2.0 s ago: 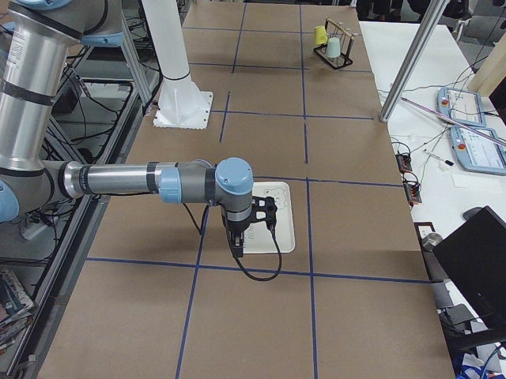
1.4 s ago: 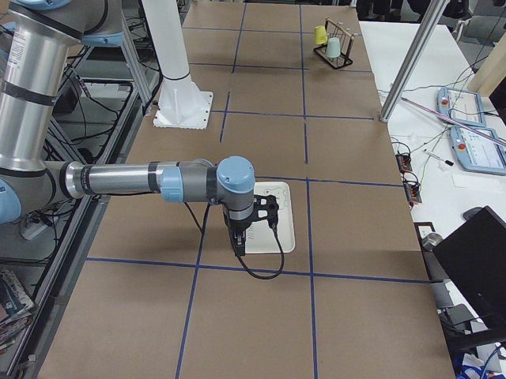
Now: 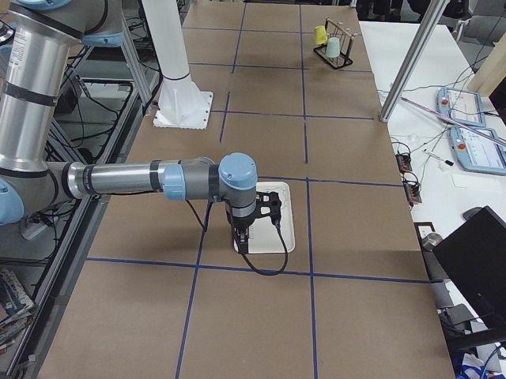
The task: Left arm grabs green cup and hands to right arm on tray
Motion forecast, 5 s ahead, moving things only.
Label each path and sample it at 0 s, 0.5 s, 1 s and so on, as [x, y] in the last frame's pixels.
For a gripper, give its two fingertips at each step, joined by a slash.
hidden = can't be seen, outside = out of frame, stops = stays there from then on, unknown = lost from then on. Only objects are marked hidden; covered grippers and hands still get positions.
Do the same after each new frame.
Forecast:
pale green cup: [333, 47] [333, 47] [333, 47] [333, 47] [333, 47] [334, 47] [335, 46] [335, 38] [333, 28] [327, 32] [320, 36]
robot's left gripper: outside [325, 11]/[324, 19] [334, 27]/[334, 35] [334, 36]/[334, 45] [334, 39]/[334, 49] [334, 41]/[334, 50] [335, 41]/[335, 48] [336, 35]/[336, 41] [333, 19]/[334, 23] [326, 17]/[328, 20] [319, 29]/[322, 30]
robot's right gripper: [242, 223]/[244, 249] [242, 223]/[244, 249] [242, 223]/[244, 249] [242, 223]/[244, 249] [242, 223]/[244, 249] [242, 223]/[244, 249] [242, 223]/[244, 249] [242, 223]/[244, 249] [243, 222]/[245, 248] [258, 201]/[257, 227] [274, 161]/[273, 186]

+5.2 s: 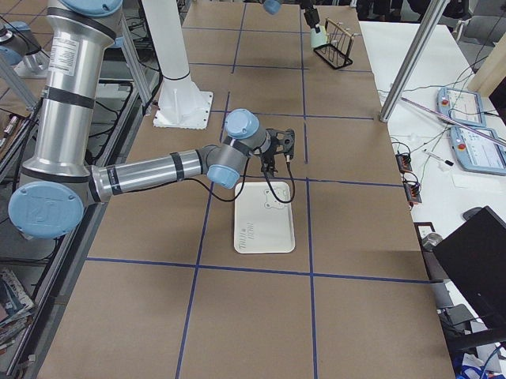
pale green cup: [318, 37] [301, 48] [285, 55] [270, 53] [263, 51] [260, 49] stops
robot's left gripper: [315, 34]/[318, 34] [298, 49]/[302, 46] [280, 56]/[284, 50] [266, 56]/[269, 48] [259, 49]/[264, 38] [253, 48]/[258, 37] stops
robot's right gripper: [277, 149]/[275, 172] [274, 111]/[272, 134] [264, 79]/[263, 102] [250, 50]/[250, 72] [249, 40]/[249, 61] [251, 36]/[251, 58] [254, 32]/[254, 53] [256, 31]/[256, 52] [258, 32]/[257, 49] [259, 37]/[258, 43] [259, 39]/[258, 40]

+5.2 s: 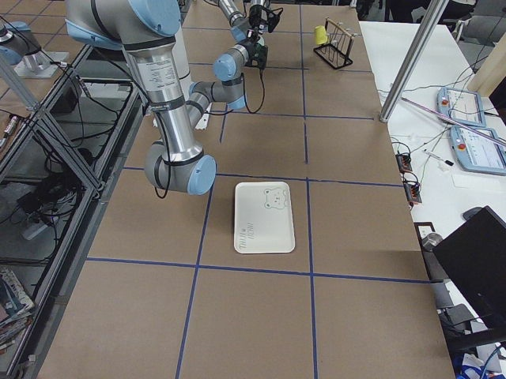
pale green cup: [257, 47] [259, 52] [265, 64] [280, 93] [289, 125] [292, 154] [284, 171] [278, 185] [272, 199] [269, 206] [268, 208]
robot's left gripper: [251, 48]/[259, 36] [263, 52]/[272, 38] [286, 64]/[293, 54] [302, 55]/[307, 54] [311, 27]/[312, 30] [305, 2]/[301, 8] outside outside stops
robot's right gripper: [258, 39]/[258, 40] [258, 39]/[258, 40] [267, 52]/[267, 53] [281, 90]/[281, 91] [288, 122]/[289, 123] [288, 149]/[289, 150] [282, 166]/[282, 166] [277, 180]/[277, 181] [270, 194]/[270, 195] [268, 201]/[268, 202] [266, 189]/[267, 202]

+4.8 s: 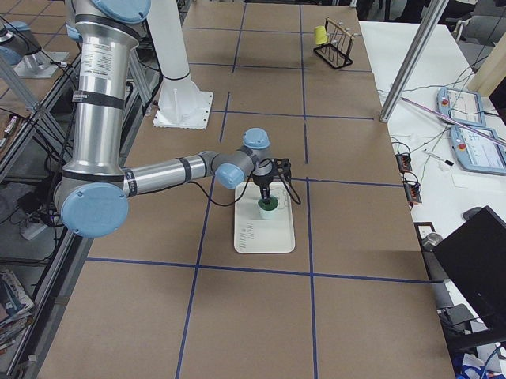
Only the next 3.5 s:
robot's right gripper: [267, 196]/[268, 203] [268, 185]/[271, 204] [262, 207]/[268, 229] [243, 221]/[246, 247] stops

